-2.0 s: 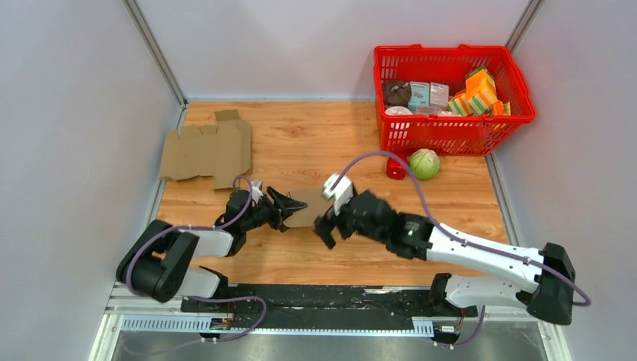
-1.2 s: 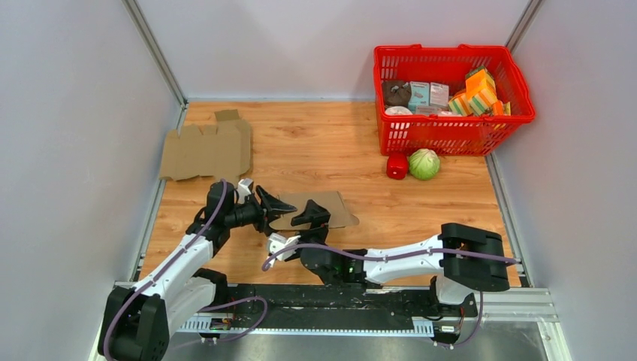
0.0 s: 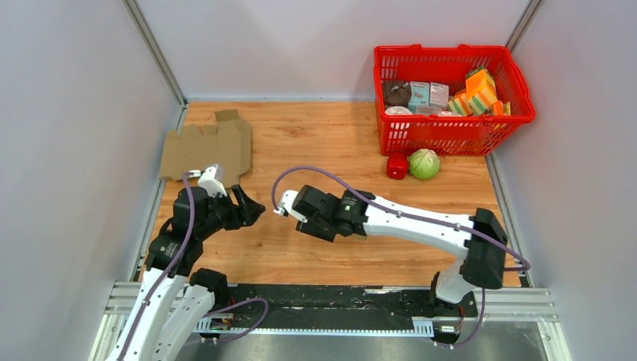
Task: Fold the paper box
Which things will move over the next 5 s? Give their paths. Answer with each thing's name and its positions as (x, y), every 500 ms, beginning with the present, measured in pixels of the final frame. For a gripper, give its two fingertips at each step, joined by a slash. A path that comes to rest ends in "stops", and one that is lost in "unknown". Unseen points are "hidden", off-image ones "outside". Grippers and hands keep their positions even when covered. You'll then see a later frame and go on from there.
robot's left gripper: (248, 209)/(264, 206) (268, 215)/(282, 212) (291, 213)/(304, 215) (303, 211)/(313, 215) (309, 217)/(311, 218) (312, 219)/(315, 220) stops
robot's right gripper: (325, 230)/(330, 214) (329, 247)/(340, 220) (348, 246)/(363, 220) (345, 243)/(359, 221) (344, 242)/(357, 221) (342, 241)/(355, 220) (342, 241)/(355, 221) (342, 238)/(356, 219) (346, 235)/(371, 219) (377, 243)/(392, 242) (381, 236)/(384, 235)

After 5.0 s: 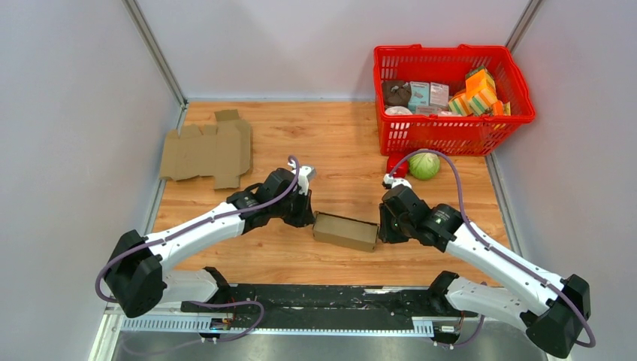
robot's left gripper: (314, 221)/(314, 221) (315, 221)/(315, 221) (316, 222)/(316, 222) (319, 223)/(319, 223) (316, 222)/(316, 222) (309, 221)/(309, 221) (307, 220)/(307, 220) (301, 223)/(308, 224) (324, 207)/(325, 207) (319, 220)/(319, 220) (320, 220)/(320, 220)
robot's right gripper: (380, 236)/(384, 235) (379, 231)/(379, 231) (377, 235)/(377, 235) (379, 247)/(379, 247) (368, 221)/(387, 240) (355, 207)/(365, 235) (352, 205)/(360, 227) (353, 212)/(357, 223) (354, 218)/(355, 221) (356, 211)/(364, 222) (362, 213)/(362, 213)

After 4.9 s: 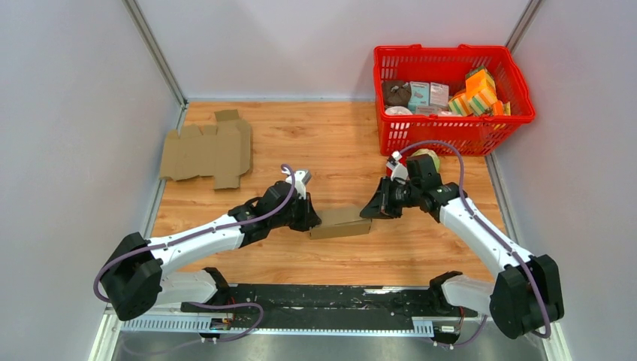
small brown cardboard box: (339, 222) (343, 226) (340, 247) (339, 243) (329, 203) (314, 155) (306, 125) stops
brown cardboard box blank with flaps: (209, 152) (209, 152) (209, 152) (209, 152) (209, 152) (209, 152) (209, 152) (209, 152) (208, 152) (207, 163) (230, 180)
robot's left gripper: (320, 220)/(320, 220) (321, 223)/(321, 223) (287, 226)/(303, 227) (309, 241)/(317, 239) (287, 155)/(293, 153) (283, 116)/(291, 112) (237, 122)/(258, 119) (235, 156)/(255, 159) (240, 158)/(247, 160) (242, 167)/(242, 167) (280, 195)/(280, 195)
robot's right gripper: (361, 214)/(362, 214) (367, 223)/(368, 223) (365, 229)/(384, 236) (356, 244)/(370, 245) (323, 153)/(340, 152) (319, 116)/(335, 118) (322, 116)/(347, 115) (334, 132)/(364, 128) (339, 169)/(369, 164) (330, 176)/(359, 172) (300, 162)/(324, 168)

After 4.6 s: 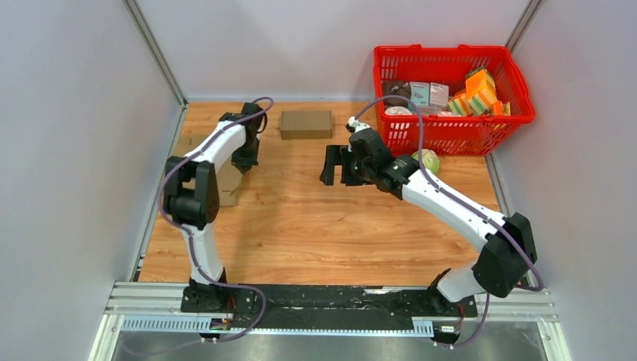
brown cardboard box blank with flaps: (207, 168) (238, 185) (269, 202) (283, 203) (299, 209) (303, 209) (303, 207) stops
robot's left gripper: (244, 172)/(244, 172) (289, 207)/(289, 207) (309, 214)/(309, 214) (298, 203)/(309, 203) (306, 166)/(312, 167) (308, 156)/(309, 156) (314, 170)/(314, 170) (319, 177)/(319, 177) (272, 174)/(272, 174) (277, 162)/(277, 162) (283, 175)/(283, 175)
robot's right gripper: (323, 177)/(350, 176) (296, 163)/(320, 168) (307, 197)/(331, 199) (322, 193)/(323, 193) (333, 179)/(333, 179) (329, 180)/(329, 180) (328, 181)/(328, 181) (326, 178)/(326, 178) stops

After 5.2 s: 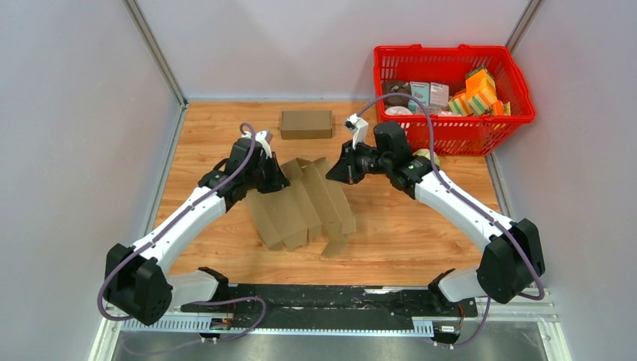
brown cardboard box blank with flaps: (302, 205) (307, 205) (311, 209) (312, 212) (313, 211) (321, 204) (326, 202) (327, 203) (332, 203) (335, 203) (337, 204)
robot's left gripper: (289, 183)/(289, 183) (287, 186)/(292, 186) (303, 159)/(310, 162) (308, 157)/(318, 162) (314, 159)/(314, 159) (304, 150)/(304, 150) (299, 159)/(299, 159) (298, 161)/(298, 161) (300, 161)/(300, 161) (293, 170)/(304, 171) (285, 190)/(299, 191)
robot's right gripper: (327, 175)/(327, 175) (333, 175)/(333, 175) (333, 172)/(333, 172) (329, 176)/(329, 176) (328, 173)/(329, 173) (325, 150)/(351, 160) (329, 147)/(340, 171) (331, 152)/(335, 166) (330, 155)/(332, 163) (331, 161)/(331, 161) (333, 172)/(333, 172)

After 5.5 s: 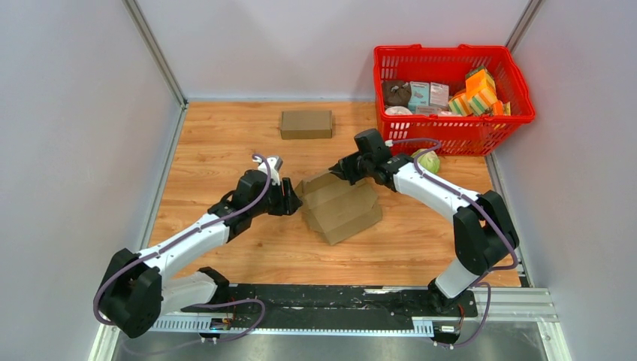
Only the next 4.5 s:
brown cardboard box blank with flaps: (339, 205) (344, 206) (349, 207) (361, 216) (353, 201) (350, 203) (346, 201) stops
robot's left gripper: (289, 201)/(302, 202) (289, 196)/(302, 198) (301, 200)/(309, 203) (309, 199)/(317, 202) (306, 198)/(320, 203) (302, 202)/(314, 206) (299, 202)/(310, 206) (288, 200)/(302, 204) (297, 200)/(308, 203) (308, 199)/(315, 202)

